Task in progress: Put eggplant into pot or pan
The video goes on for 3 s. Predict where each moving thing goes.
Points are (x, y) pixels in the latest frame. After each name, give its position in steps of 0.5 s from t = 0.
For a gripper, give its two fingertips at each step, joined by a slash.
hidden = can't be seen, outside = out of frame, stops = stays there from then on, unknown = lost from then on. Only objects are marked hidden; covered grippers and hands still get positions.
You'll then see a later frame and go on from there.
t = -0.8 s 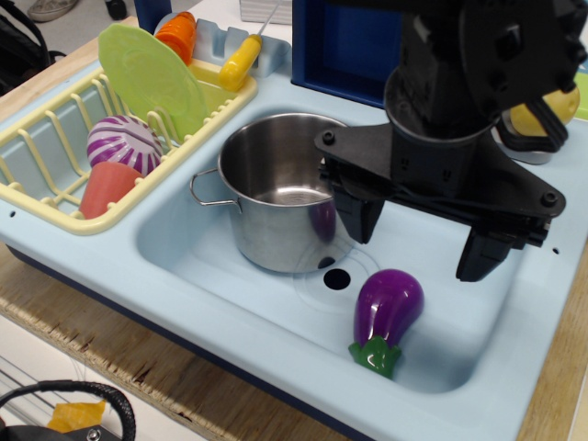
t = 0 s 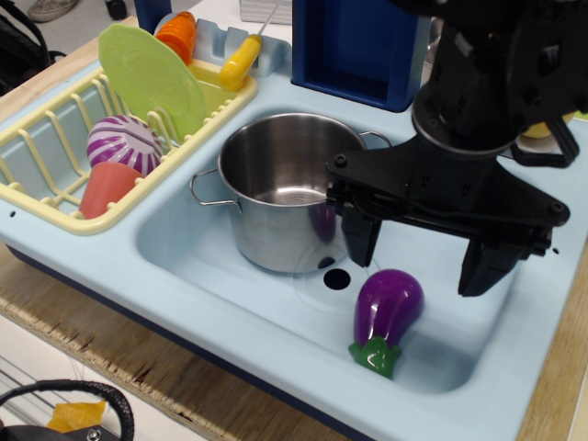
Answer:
purple toy eggplant: (386, 319) (386, 319) (386, 319) (390, 321) (388, 331) (374, 234) (367, 176)
black robot gripper: (362, 266)/(468, 294) (346, 291)/(448, 312) (338, 310)/(433, 326) (346, 319)/(428, 331) (345, 334)/(421, 347) (329, 236)/(409, 251) (320, 177)/(401, 193)

